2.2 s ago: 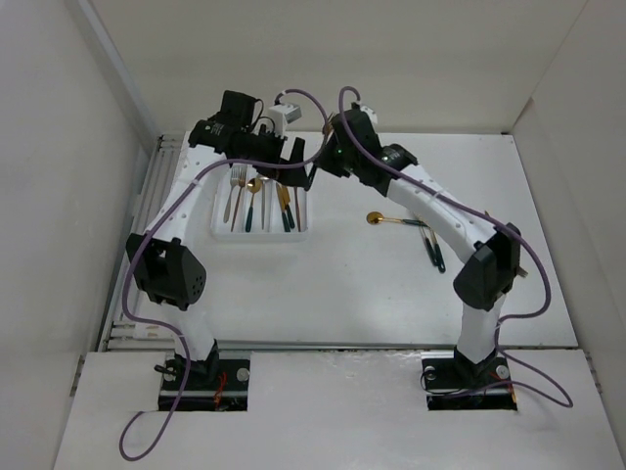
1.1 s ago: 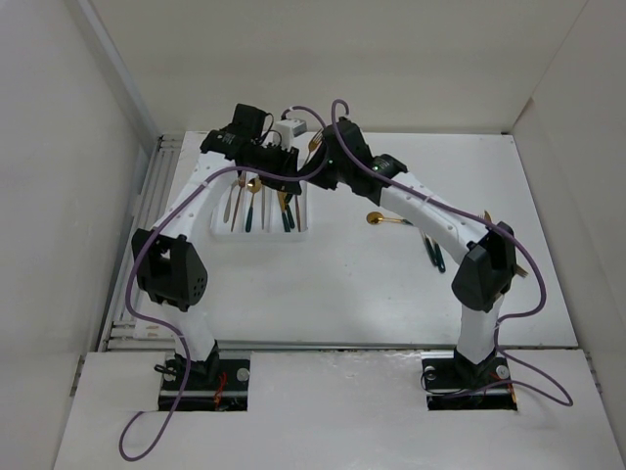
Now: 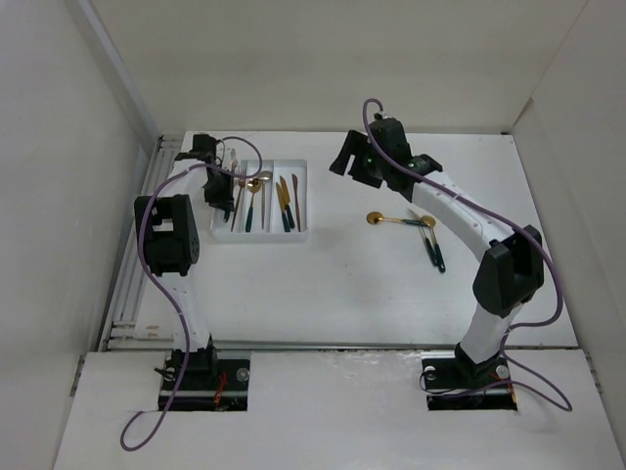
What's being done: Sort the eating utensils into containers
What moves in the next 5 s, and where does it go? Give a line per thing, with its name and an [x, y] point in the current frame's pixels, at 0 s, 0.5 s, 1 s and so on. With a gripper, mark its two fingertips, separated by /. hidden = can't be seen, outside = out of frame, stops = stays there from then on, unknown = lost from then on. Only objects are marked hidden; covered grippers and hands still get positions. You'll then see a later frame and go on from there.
gold spoon with green handle: [434, 244] [434, 244] [434, 244] [436, 235] [440, 223] [443, 211] [362, 141] [305, 157] [300, 157] [295, 160] [258, 178]
gold fork with green handle: [424, 238] [424, 238] [424, 238] [418, 235] [410, 231] [401, 228] stops
robot's left gripper: [229, 209]/[233, 209] [220, 206]/[239, 206] [212, 173]/[239, 173] [213, 166]/[240, 167] [213, 167]/[240, 167] [216, 167]/[244, 169] [270, 165]/[290, 179] [300, 177]/[317, 196] [301, 175]/[310, 183] [292, 182]/[296, 184] [257, 202]/[262, 203]
robot's right gripper: [332, 167]/[354, 175] [375, 189]/[400, 194] [429, 233]/[439, 235] [434, 242]/[441, 244] [436, 248]/[444, 250] [445, 230]/[446, 231] [355, 148]/[356, 148] [304, 163]/[304, 163] [296, 164]/[296, 164] [295, 165]/[301, 166] [319, 165]/[328, 169]

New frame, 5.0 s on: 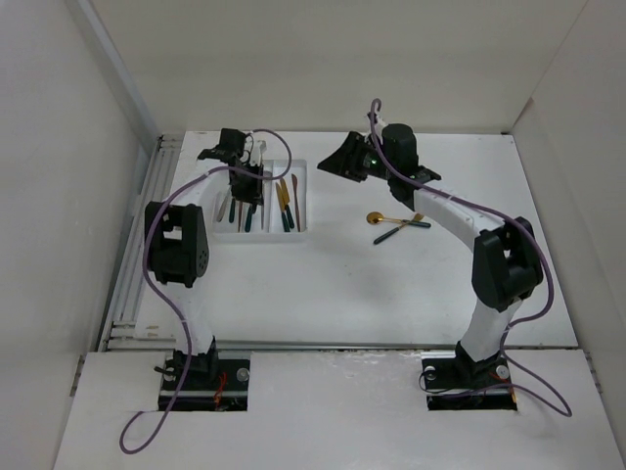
gold spoon with green handle: [257, 178] [254, 203] stops
gold fork with green handle: [400, 227] [400, 227] [400, 227] [400, 227] [400, 227] [395, 222] [366, 190] [326, 152] [313, 152] [302, 152] [273, 150]
robot's left gripper: [258, 202]/[262, 203] [250, 206]/[264, 206] [237, 171]/[259, 172] [221, 153]/[252, 155] [225, 158]/[256, 162] [225, 157]/[257, 161] [271, 168]/[294, 180] [289, 168]/[308, 185] [300, 170]/[315, 181] [306, 176]/[309, 178] [271, 172]/[275, 173]
robot's right gripper: [319, 165]/[328, 169] [336, 171]/[346, 175] [383, 206]/[404, 211] [398, 214]/[412, 227] [390, 228]/[399, 237] [388, 230]/[388, 230] [370, 213]/[371, 213] [314, 162]/[315, 162] [307, 166]/[308, 166] [304, 165]/[306, 165] [300, 159]/[314, 167]

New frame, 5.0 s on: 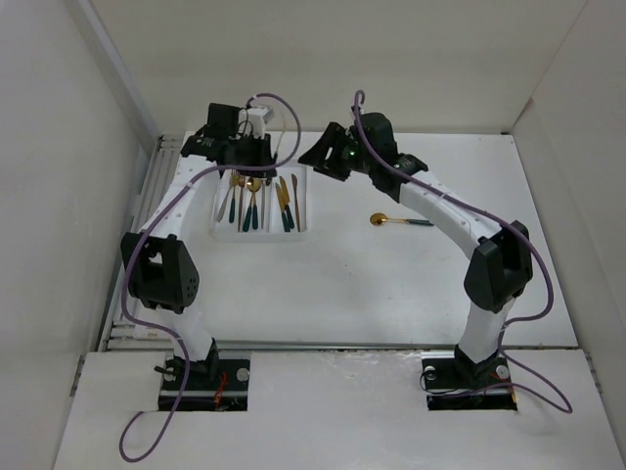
gold fork with green handle: [277, 149] [232, 177] [229, 199] stops
gold spoon with green handle: [401, 220] [401, 220] [401, 220] [401, 220] [401, 221] [401, 218] [368, 160] [329, 129] [306, 139] [294, 145] [262, 167]
robot's left gripper: [271, 172]/[275, 173] [228, 207]/[233, 207] [221, 209]/[235, 211] [216, 178]/[233, 180] [207, 178]/[225, 180] [204, 178]/[223, 180] [207, 166]/[236, 171] [290, 167]/[311, 185] [294, 169]/[305, 178] [296, 177]/[300, 180] [253, 196]/[258, 197]
robot's right gripper: [300, 159]/[314, 166] [327, 148]/[341, 156] [348, 150]/[372, 158] [404, 210]/[422, 190] [409, 231]/[421, 213] [412, 222]/[412, 222] [383, 179]/[384, 179] [298, 147]/[299, 146] [297, 158]/[298, 158] [294, 161]/[298, 159] [322, 155]/[336, 158]

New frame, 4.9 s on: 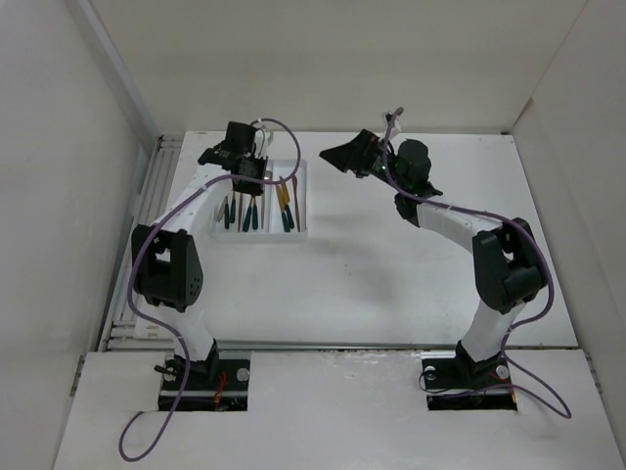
gold spoon with green handle: [262, 164] [258, 194] stops
copper fork: hidden hidden [502, 256] [502, 256] [502, 256] [501, 253] [478, 237] [431, 221] [431, 224] [431, 228] [431, 230]
gold fork with green handle: hidden hidden [484, 246] [484, 246] [484, 246] [483, 246] [473, 246] [438, 246] [436, 248] stops
gold knife with green handle: hidden hidden [492, 241] [492, 241] [492, 241] [492, 239] [474, 228] [426, 210] [425, 213] [425, 218] [426, 220]
robot's left gripper: [255, 191]/[260, 192] [249, 214]/[254, 215] [243, 205]/[265, 209] [240, 163]/[264, 167] [227, 163]/[251, 164] [220, 163]/[244, 163] [218, 167]/[242, 167] [218, 167]/[242, 166] [218, 167]/[242, 166] [224, 163]/[249, 164] [238, 163]/[261, 166]
robot's right gripper: [320, 154]/[333, 157] [333, 156]/[351, 158] [397, 144]/[427, 145] [482, 211]/[496, 213] [488, 243]/[509, 246] [495, 248]/[503, 248] [481, 236]/[482, 236] [425, 220]/[430, 219] [426, 221]/[427, 221] [427, 225]/[427, 225] [426, 229]/[428, 229]

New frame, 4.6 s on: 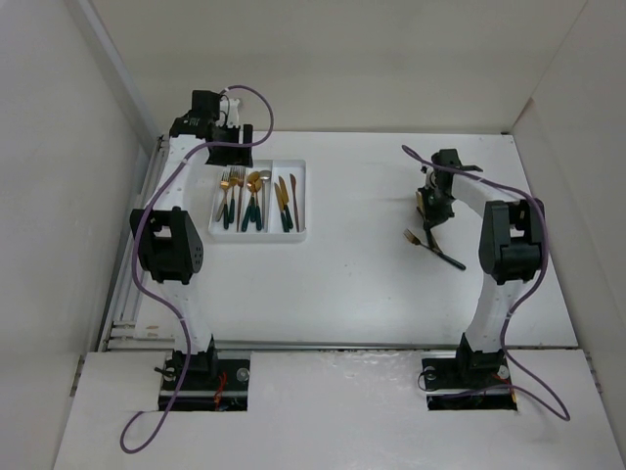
copper fork: [430, 229] [431, 230] [433, 232] [436, 235] [436, 237] [436, 237] [438, 237] [439, 234] [430, 209] [385, 203] [321, 224]
gold fork with green handle: [434, 251] [434, 251] [434, 251] [434, 251] [433, 252] [433, 254] [431, 256] [428, 260] stops
robot's left gripper: [228, 164]/[252, 165] [239, 163]/[262, 166] [239, 165]/[263, 168] [240, 167]/[263, 170] [241, 168]/[264, 170] [241, 170]/[264, 172] [243, 170]/[265, 172] [244, 170]/[266, 173] [240, 153]/[261, 167] [266, 143]/[271, 175] [300, 184]/[291, 203]
robot's right gripper: [427, 228]/[427, 228] [426, 229]/[429, 229] [427, 234]/[433, 233] [434, 233]/[436, 233] [432, 235]/[437, 235] [433, 236]/[435, 236] [438, 242]/[442, 242] [441, 241]/[441, 241] [443, 207]/[443, 207] [364, 205]/[364, 205] [318, 227]/[318, 227]

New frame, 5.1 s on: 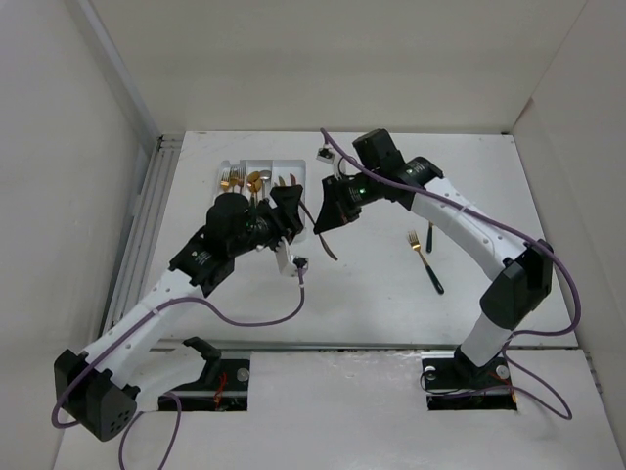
copper fork: [317, 228] [314, 227] [311, 224] [250, 197] [230, 192] [233, 194] stops
gold fork with green handle: [426, 262] [426, 262] [426, 262] [426, 262] [426, 262] [426, 262] [426, 262] [426, 262] [420, 257] [384, 209] [336, 166]
gold knife with green handle: [430, 224] [430, 224] [430, 224] [430, 224] [430, 224] [430, 224] hidden [430, 224] [444, 227] stops
robot's left gripper: [302, 188]/[293, 203] [309, 201]/[303, 209] [303, 205]/[301, 208] [269, 202]/[270, 206] [225, 206]/[228, 206] [225, 205]/[235, 204] [218, 192]/[230, 190] [211, 166]/[225, 164] [212, 174]/[226, 172] [225, 175]/[241, 175] [293, 186]/[307, 198]
robot's right gripper: [314, 230]/[315, 230] [310, 231]/[310, 231] [306, 223]/[312, 221] [343, 138]/[366, 142] [344, 141]/[368, 146] [357, 154]/[385, 158] [404, 239]/[429, 246] [418, 264]/[441, 271] [423, 265]/[423, 265] [383, 221]/[383, 221] [324, 162]/[324, 162]

